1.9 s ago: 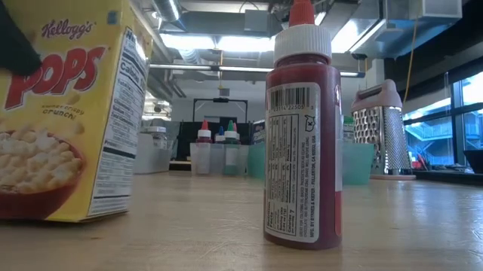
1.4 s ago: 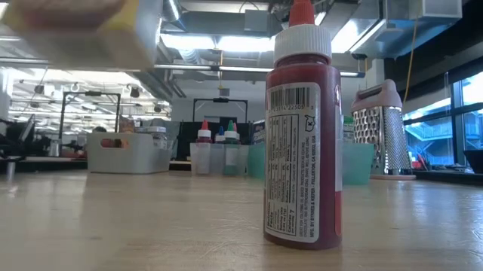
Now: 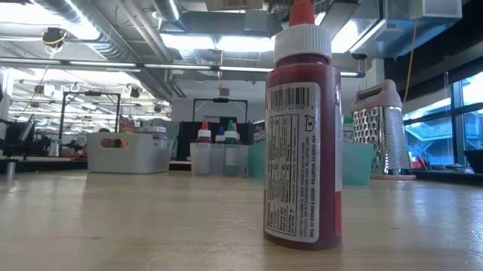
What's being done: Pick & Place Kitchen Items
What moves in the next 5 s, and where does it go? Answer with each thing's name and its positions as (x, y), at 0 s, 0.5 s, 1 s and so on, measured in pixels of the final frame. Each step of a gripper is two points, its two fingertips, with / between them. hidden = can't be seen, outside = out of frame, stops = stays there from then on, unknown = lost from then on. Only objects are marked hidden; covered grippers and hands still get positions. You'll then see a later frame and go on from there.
yellow Corn Pops cereal box: (234, 2) (236, 2) (237, 2) (239, 2) (239, 2) (238, 1) (254, 3) (280, 20) (292, 56) (294, 98) (296, 109)
right gripper: outside outside outside outside outside outside outside (296, 17)/(311, 20) (294, 39)/(312, 42) (291, 75)/(312, 78) (291, 89)/(311, 91)

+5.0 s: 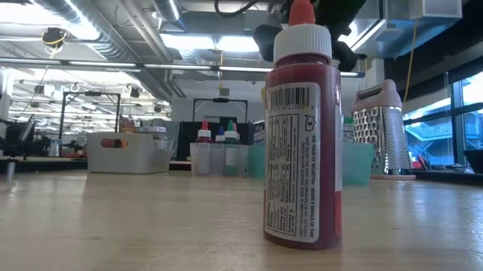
yellow Corn Pops cereal box: (296, 109) (291, 120) (291, 120) (289, 128) (287, 136) (287, 137) (287, 138) (288, 139) (288, 139) hidden hidden
right gripper: (291, 89)/(311, 91) (285, 102)/(304, 105) (285, 103)/(303, 105) (280, 113)/(299, 114) (276, 123)/(295, 123) (273, 123)/(294, 124) (270, 122)/(300, 123) (267, 120)/(305, 121) (270, 117)/(312, 118) (285, 102)/(324, 107) (295, 71)/(330, 77)

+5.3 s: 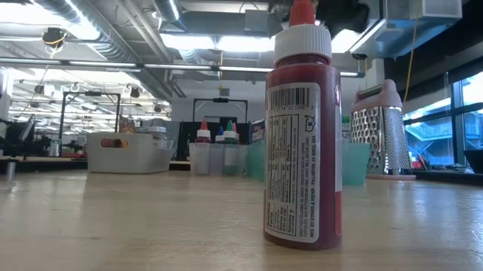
left gripper: outside outside outside outside (343, 0)/(290, 6) (340, 0)/(289, 26) (342, 0)/(292, 30) (343, 0)/(294, 32) (353, 0)/(300, 40) (343, 14)/(294, 57) (334, 26)/(295, 58)

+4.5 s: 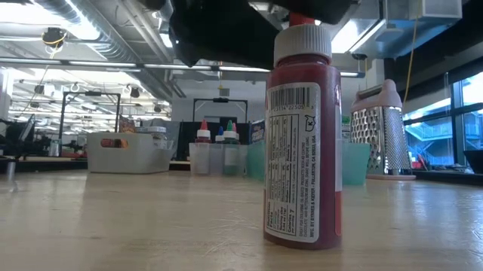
red food coloring bottle: (303, 137) (303, 137) (303, 137) (303, 137) (299, 137) (292, 137) (235, 67) (201, 39) (201, 70) (203, 105) (207, 128)
left gripper: (343, 14)/(294, 57) (334, 26)/(295, 58) (330, 33)/(298, 58) (331, 40)/(300, 61) (321, 50)/(291, 65) (313, 59)/(281, 72) (251, 14)/(229, 25) (213, 15)/(199, 15) (209, 53)/(198, 53) (209, 88)/(200, 89) (211, 110)/(202, 111)

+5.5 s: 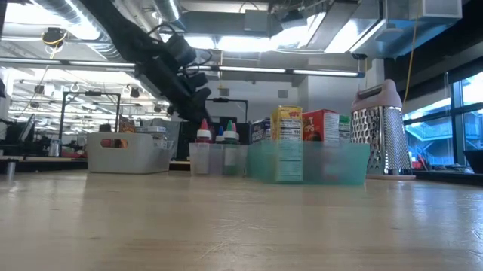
left gripper: (213, 124)/(204, 125) (215, 130)/(205, 131) (216, 130)/(203, 131) (216, 130)/(200, 131) (214, 101)/(200, 102) (188, 28)/(173, 31) outside outside (113, 0)/(106, 0) (112, 10)/(106, 10) (111, 26)/(105, 27)

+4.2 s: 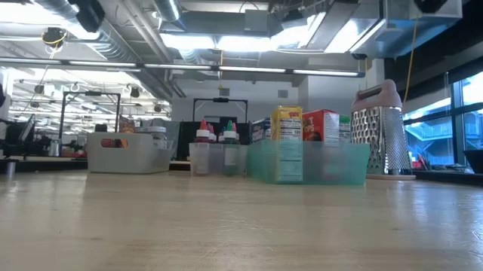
left gripper: (113, 0)/(106, 0) (112, 16)/(105, 17) (110, 32)/(105, 34) (110, 49)/(106, 51) (117, 69)/(113, 71) (118, 77)/(115, 79) stops
right gripper: outside outside outside (413, 19)/(417, 17) (413, 27)/(417, 25) (428, 50)/(441, 43) (453, 81)/(481, 68) (469, 84)/(481, 75) (453, 83)/(471, 75) (406, 81)/(412, 79) (394, 77)/(399, 75)

